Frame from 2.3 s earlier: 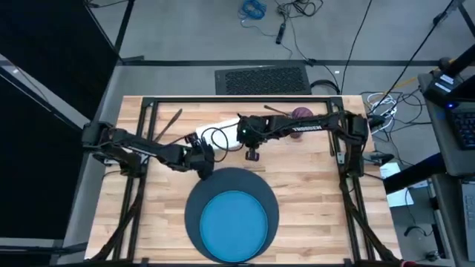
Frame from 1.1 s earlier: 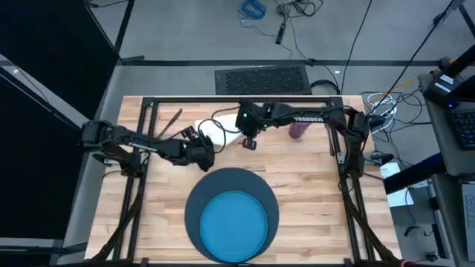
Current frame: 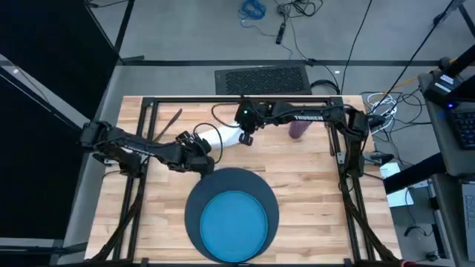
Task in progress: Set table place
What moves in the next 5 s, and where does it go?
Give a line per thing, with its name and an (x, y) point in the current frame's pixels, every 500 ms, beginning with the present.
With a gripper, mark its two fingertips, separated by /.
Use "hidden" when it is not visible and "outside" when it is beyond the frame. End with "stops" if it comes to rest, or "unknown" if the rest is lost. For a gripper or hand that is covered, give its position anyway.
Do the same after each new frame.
left gripper: (204, 149)/(202, 146) (203, 147)/(200, 145) (202, 145)/(200, 142) (202, 142)/(200, 139) (202, 139)/(200, 136) (202, 139)/(200, 136) (203, 137)/(202, 134) (203, 137)/(202, 134) (203, 135)/(201, 132) stops
right gripper: (237, 126)/(237, 123) (237, 124)/(237, 122) (236, 124)/(237, 121) (236, 127)/(237, 124) (236, 131)/(237, 128) (236, 135)/(237, 132) (234, 144)/(234, 141) (228, 139)/(228, 136) (222, 138)/(222, 135) (218, 139)/(218, 136) (218, 141)/(218, 138)

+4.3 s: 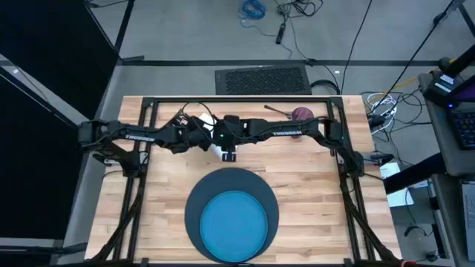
white paper napkin: (218, 136) (217, 135) (217, 133) (216, 131) (216, 131) (216, 131) (216, 131) (216, 130) (215, 129) (217, 124) (217, 119)
right gripper: (218, 139)/(218, 136) (218, 140)/(218, 137) (217, 142)/(217, 139) (217, 144)/(217, 141) (217, 145)/(217, 142) (216, 148)/(216, 145) (216, 150)/(216, 147) (216, 150)/(216, 147) (219, 144)/(219, 141) (225, 131)/(225, 128) (231, 120)/(231, 117)

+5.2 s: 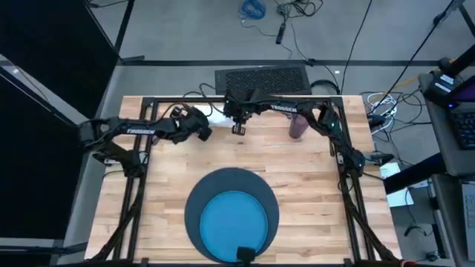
left gripper: (200, 122)/(197, 120) (199, 122)/(197, 120) (199, 122)/(197, 120) (198, 121)/(196, 119) (198, 119)/(195, 117) (197, 118)/(195, 116) (196, 117)/(194, 115) (195, 116)/(193, 113) (193, 112)/(191, 110) stops
right gripper: (232, 116)/(233, 113) (235, 108)/(236, 105) (234, 106)/(235, 103) (234, 105)/(235, 102) (236, 105)/(236, 102) (237, 105)/(238, 103) (238, 106)/(239, 103) (239, 106)/(240, 103) (239, 107)/(239, 104) (238, 107)/(240, 102) (237, 109)/(241, 99)

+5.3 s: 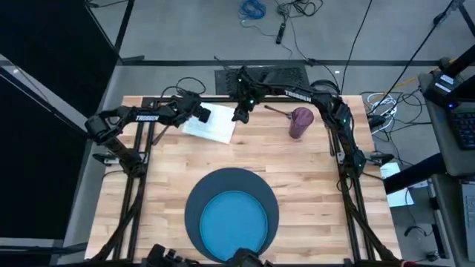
left gripper: (194, 111)/(187, 106) (196, 118)/(186, 109) (194, 128)/(184, 118) (192, 137)/(182, 126) stops
right gripper: (236, 111)/(240, 99) (232, 116)/(237, 104) (228, 122)/(234, 109) (225, 127)/(231, 114) (217, 130)/(224, 118) (214, 132)/(221, 119) (217, 130)/(222, 117) (222, 128)/(223, 114) (223, 129)/(223, 115) (222, 130)/(222, 117) (222, 129)/(222, 120)

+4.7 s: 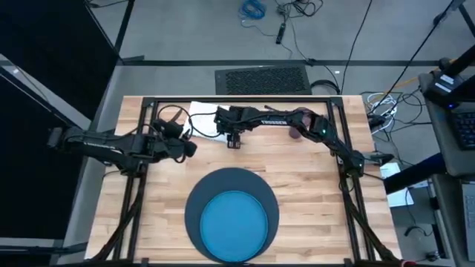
white paper napkin: (210, 122) (210, 122) (210, 122) (210, 122) (218, 132) (223, 138) stops
left gripper: (189, 139)/(181, 128) (190, 139)/(182, 128) (190, 139)/(182, 128) (191, 139)/(183, 128) (192, 139)/(184, 128) (203, 147)/(197, 134) (209, 149)/(203, 135) (212, 147)/(206, 134) (216, 146)/(209, 132) (216, 142)/(211, 132) (214, 135)/(213, 133)
right gripper: (222, 131)/(222, 118) (222, 128)/(222, 122) (221, 128)/(221, 124) (221, 129)/(221, 126) (223, 128)/(223, 126) (226, 132)/(226, 129) (227, 132)/(227, 129) (229, 131)/(229, 128) (230, 130)/(230, 127) (230, 131)/(230, 128) (232, 130)/(233, 120)

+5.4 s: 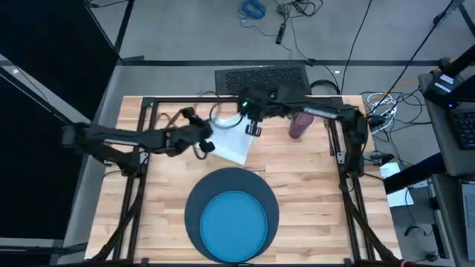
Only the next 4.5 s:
white paper napkin: (229, 139) (219, 135) (209, 130) (208, 127) (208, 125) (209, 124) (211, 125) (213, 123) (213, 114) (206, 102)
left gripper: (209, 126)/(207, 123) (200, 118)/(199, 115) (192, 109)/(190, 106) (189, 106)/(188, 103) (188, 104)/(186, 101) (187, 102)/(186, 99) (191, 106)/(189, 103) (194, 105)/(192, 102) (195, 90)/(193, 88) (189, 81)/(187, 78)
right gripper: (241, 119)/(245, 105) (242, 112)/(246, 98) (243, 106)/(248, 92) (256, 113)/(261, 98) (273, 123)/(277, 107) (297, 136)/(304, 121) (276, 136)/(281, 127) (253, 119)/(258, 109) (243, 102)/(250, 97) (229, 120)/(231, 109)

